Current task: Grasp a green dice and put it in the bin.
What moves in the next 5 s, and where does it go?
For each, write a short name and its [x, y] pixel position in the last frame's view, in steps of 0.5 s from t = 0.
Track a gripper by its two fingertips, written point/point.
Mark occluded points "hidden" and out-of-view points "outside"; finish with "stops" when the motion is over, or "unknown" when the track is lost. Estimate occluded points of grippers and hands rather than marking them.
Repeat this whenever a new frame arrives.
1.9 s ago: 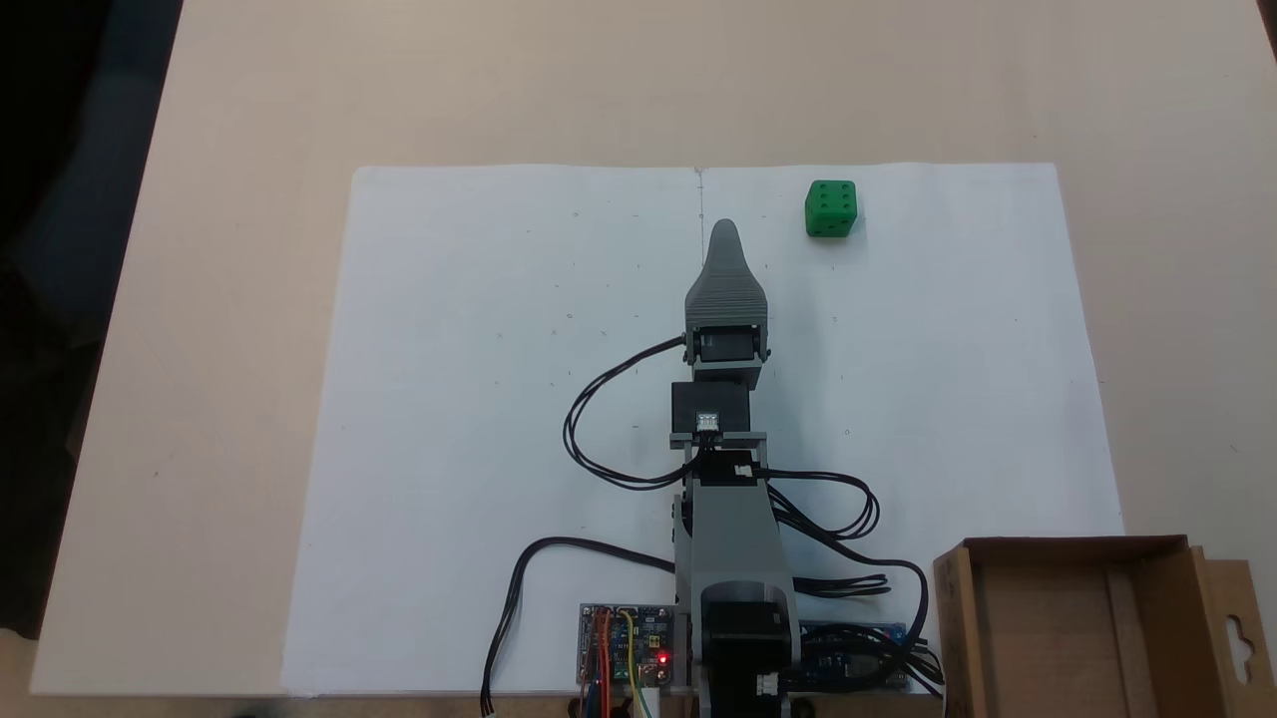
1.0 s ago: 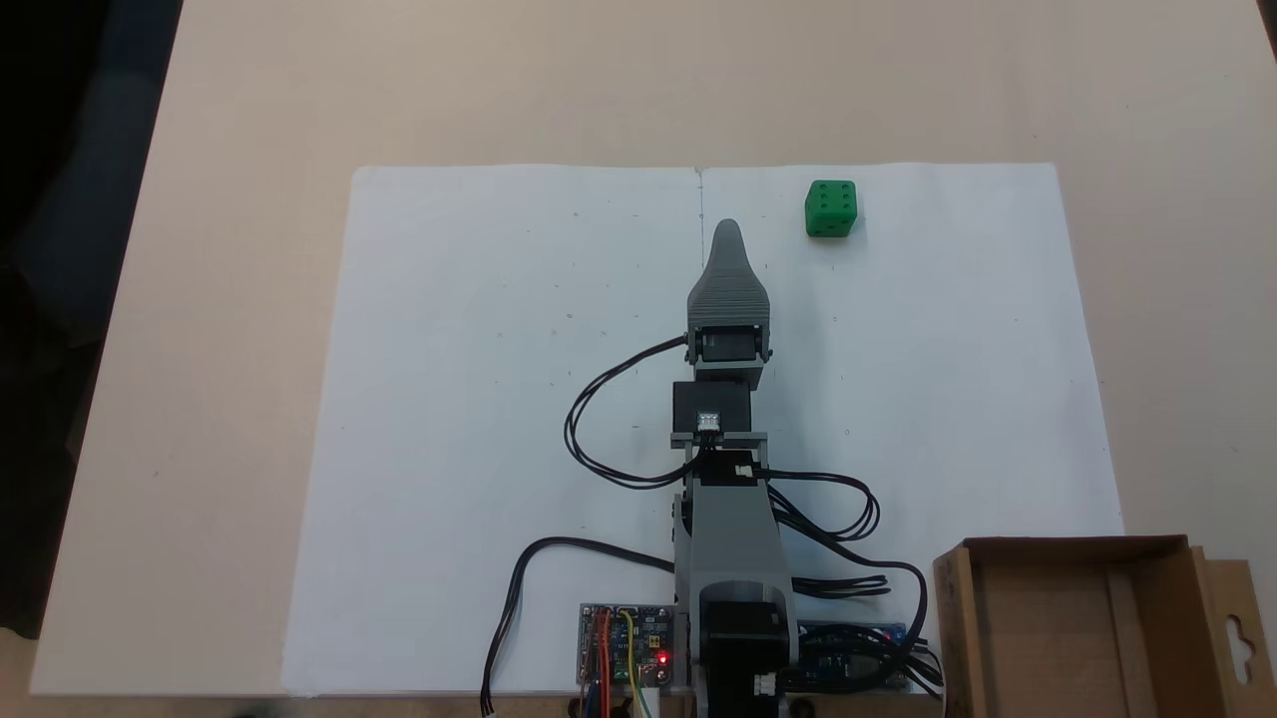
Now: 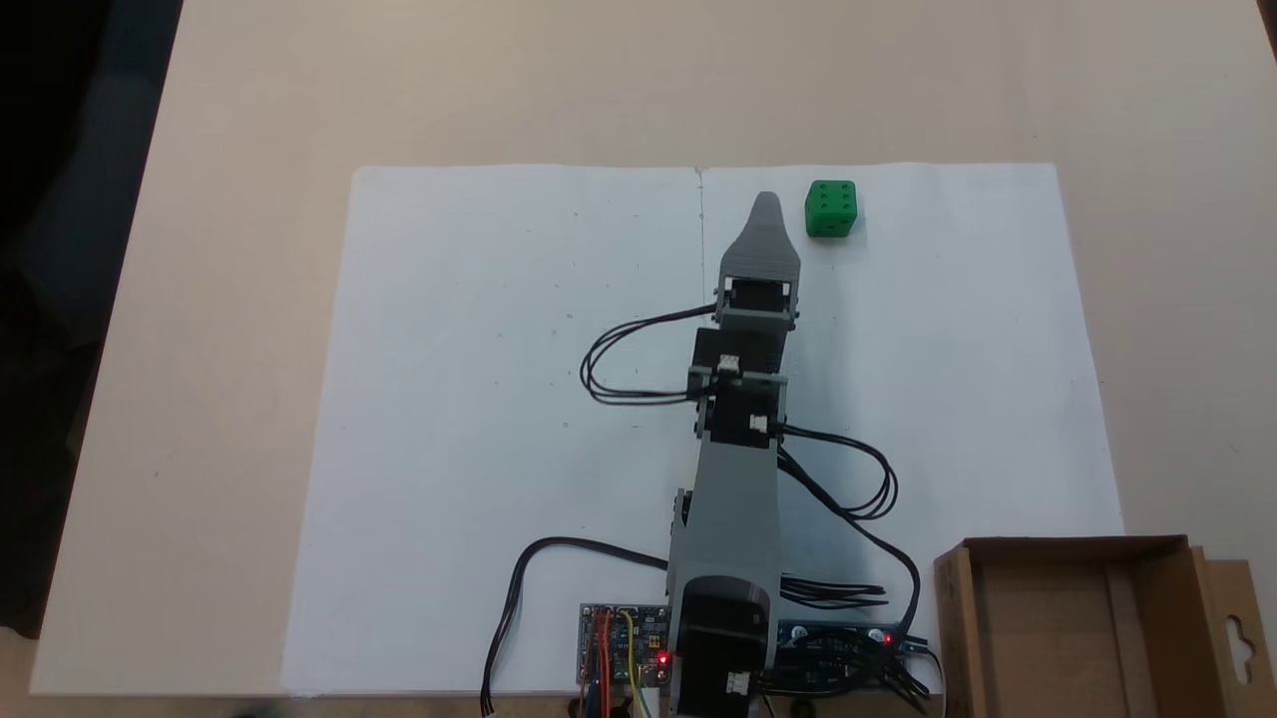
gripper: [769, 177]/[756, 226] [806, 143]/[787, 207] [816, 88]/[797, 162] [838, 65]/[826, 138] [851, 73]/[856, 143] [837, 109]/[848, 173] [839, 127]/[850, 187] [830, 131]/[841, 189] [835, 133]/[833, 192] [825, 138]/[823, 195] [809, 137]/[810, 193]

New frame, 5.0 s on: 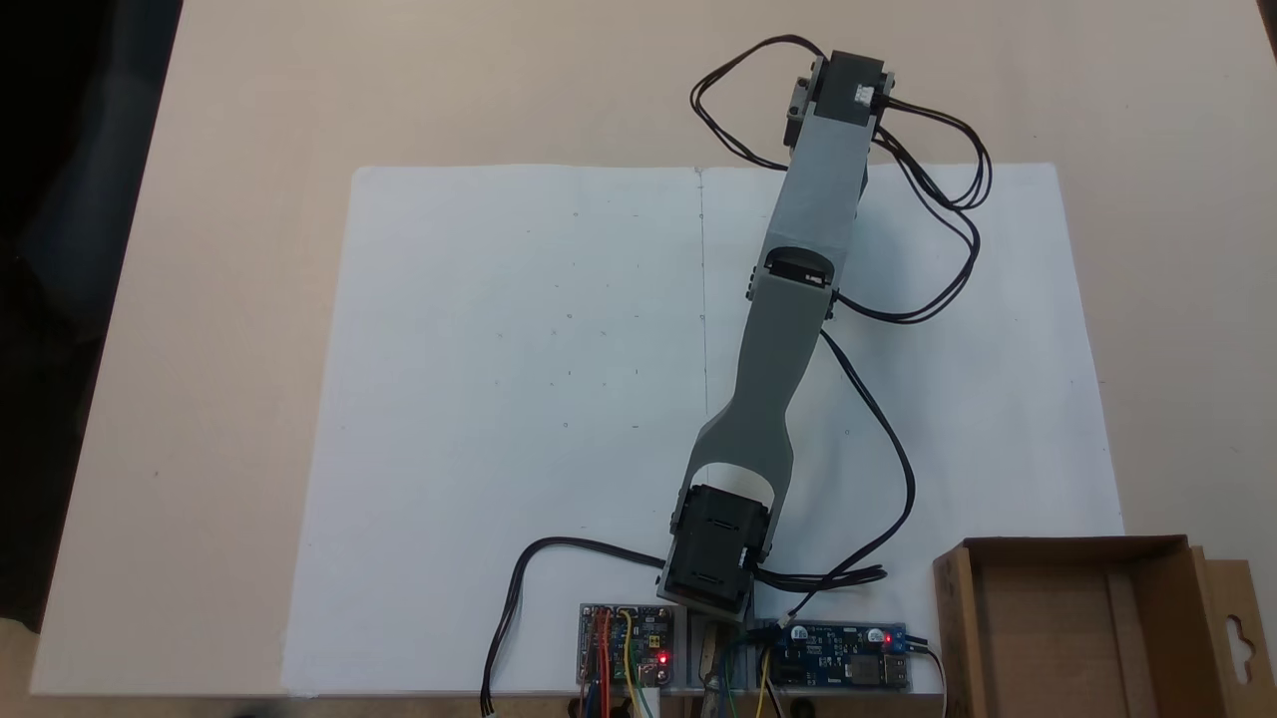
gripper: [809, 137]/[810, 193] [824, 143]/[822, 199] [830, 155]/[827, 205] [826, 176]/[825, 212] [841, 187]/[839, 216] [944, 157]/[934, 191] [1060, 177]/[1039, 214] [1222, 342]/[1181, 370] [1268, 494]/[1219, 512] [1241, 609]/[1192, 618] [1117, 589]/[1074, 597]

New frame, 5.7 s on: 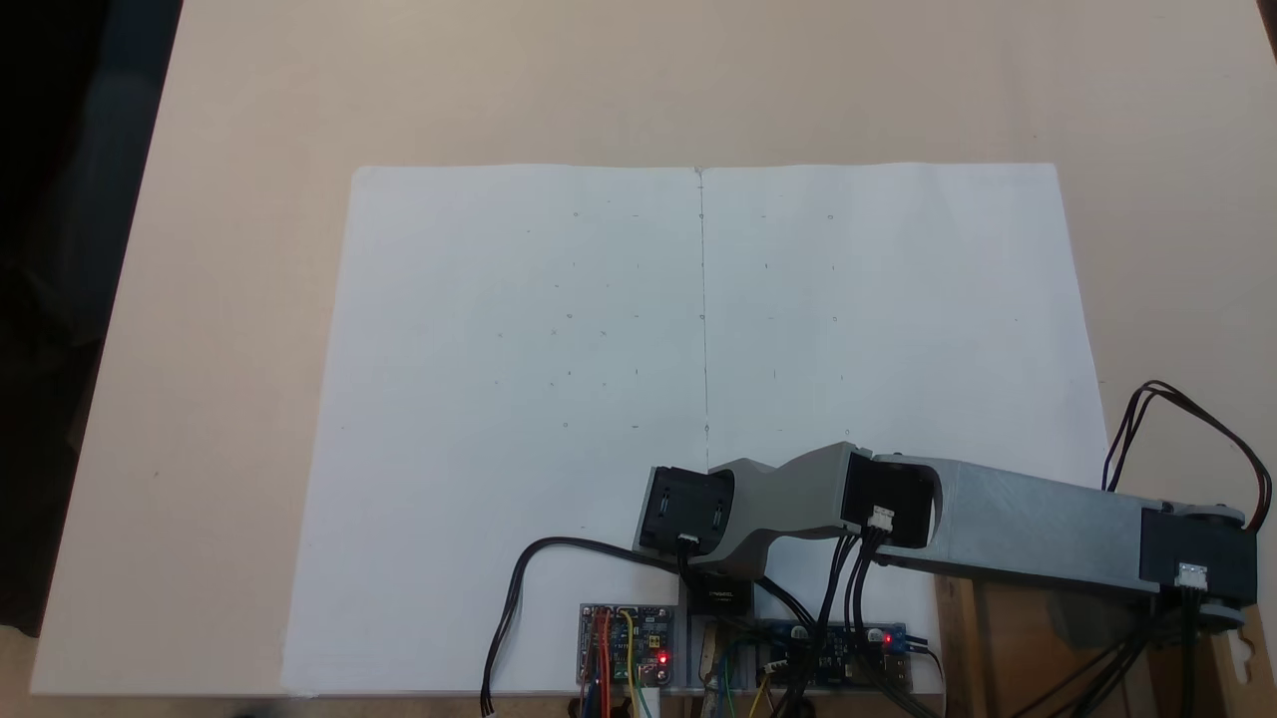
gripper: [1190, 600]/[1125, 612] [1266, 501]/[1173, 538] [1117, 129]/[1059, 208] [902, 19]/[879, 106] [739, 90]/[737, 164] [707, 201]/[710, 267] [719, 259]/[718, 315] [734, 236]/[731, 275] [740, 227]/[738, 249] [735, 227]/[736, 250] [727, 227]/[729, 249]

